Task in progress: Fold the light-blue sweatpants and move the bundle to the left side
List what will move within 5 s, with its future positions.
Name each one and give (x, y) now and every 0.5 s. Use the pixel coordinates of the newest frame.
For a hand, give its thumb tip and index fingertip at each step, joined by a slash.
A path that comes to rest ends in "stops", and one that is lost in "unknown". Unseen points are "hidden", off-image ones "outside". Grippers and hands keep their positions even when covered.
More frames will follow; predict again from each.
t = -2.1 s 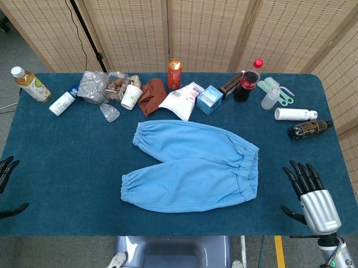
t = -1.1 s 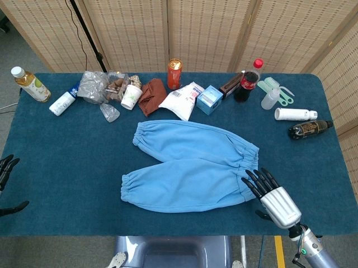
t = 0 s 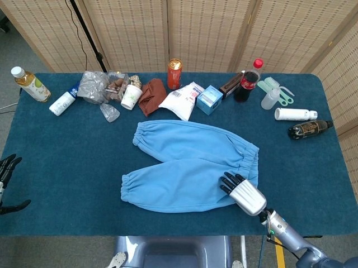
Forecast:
light-blue sweatpants: (191, 166) (191, 166) (191, 166) (191, 166) (191, 165) (191, 164) (192, 161) (194, 157) (198, 152) (203, 147) (204, 145)
left robot hand: (31, 200)/(22, 158) (54, 202)/(56, 161) (97, 201)/(116, 173) (114, 206)/(135, 181) (127, 207)/(149, 184) (134, 202)/(148, 186) (131, 194)/(137, 189) (137, 181)/(140, 175) (145, 163)/(148, 158) (153, 147)/(158, 143) (155, 136)/(160, 131)
right robot hand: (235, 201)/(220, 186) (232, 199)/(223, 190) (231, 199)/(224, 190) (230, 198)/(225, 190) (231, 197)/(227, 189) (233, 195)/(229, 188) (233, 195)/(230, 188) (237, 182)/(234, 175) (242, 163)/(240, 156) (249, 145)/(248, 138) (250, 139)/(249, 132)

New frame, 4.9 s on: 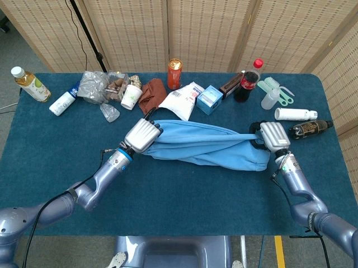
light-blue sweatpants: (204, 145) (204, 143) (200, 143) (199, 143) (198, 143) (198, 143) (198, 143) (198, 143) (198, 144) (193, 144) (184, 141)
left robot hand: (156, 138)/(161, 133) (154, 128)/(159, 123) (147, 126)/(150, 120) (143, 131)/(151, 112) (119, 139)/(134, 102) (85, 151)/(92, 111) (59, 160)/(56, 118) (48, 167)/(38, 125) stops
right robot hand: (251, 140)/(250, 133) (247, 134)/(246, 127) (241, 132)/(241, 125) (244, 139)/(240, 116) (255, 152)/(245, 116) (257, 172)/(238, 140) (250, 166)/(230, 146) (243, 164)/(229, 153) (239, 166)/(229, 159) (227, 160)/(216, 153) (206, 146)/(194, 139)

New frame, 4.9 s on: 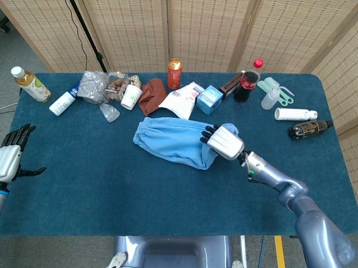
light-blue sweatpants: (186, 142) (175, 140) (171, 138) stops
left robot hand: (46, 168)/(36, 126) (45, 167)/(35, 126) (46, 167)/(36, 127) (47, 168)/(38, 128) (82, 161)/(89, 124) (122, 155)/(144, 125) (152, 154)/(180, 130) (150, 151)/(176, 131) (138, 148)/(158, 123) (146, 148)/(164, 127) (150, 146)/(168, 126)
right robot hand: (212, 146)/(200, 140) (180, 145)/(169, 138) (162, 143)/(149, 132) (165, 139)/(143, 118) (215, 144)/(198, 114) (266, 156)/(260, 119) (295, 171)/(303, 133) (297, 173)/(308, 134) (293, 173)/(301, 135) stops

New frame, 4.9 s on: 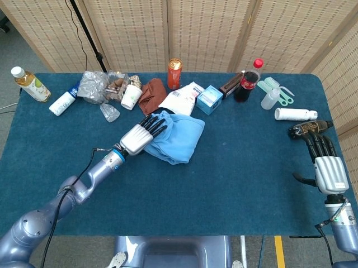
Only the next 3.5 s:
light-blue sweatpants: (172, 136) (172, 136) (168, 135) (157, 133) (112, 135) (60, 154) (60, 163) (60, 168)
left robot hand: (150, 146)/(167, 126) (152, 143)/(169, 125) (149, 140)/(163, 124) (139, 138)/(150, 123) (93, 141)/(104, 123) (39, 164)/(46, 141) (36, 179)/(48, 146) (34, 191)/(45, 157)
right robot hand: (293, 174)/(303, 135) (293, 173)/(303, 135) (292, 174)/(302, 136) (290, 176)/(299, 136) (285, 179)/(291, 139) (277, 185)/(281, 145) stops

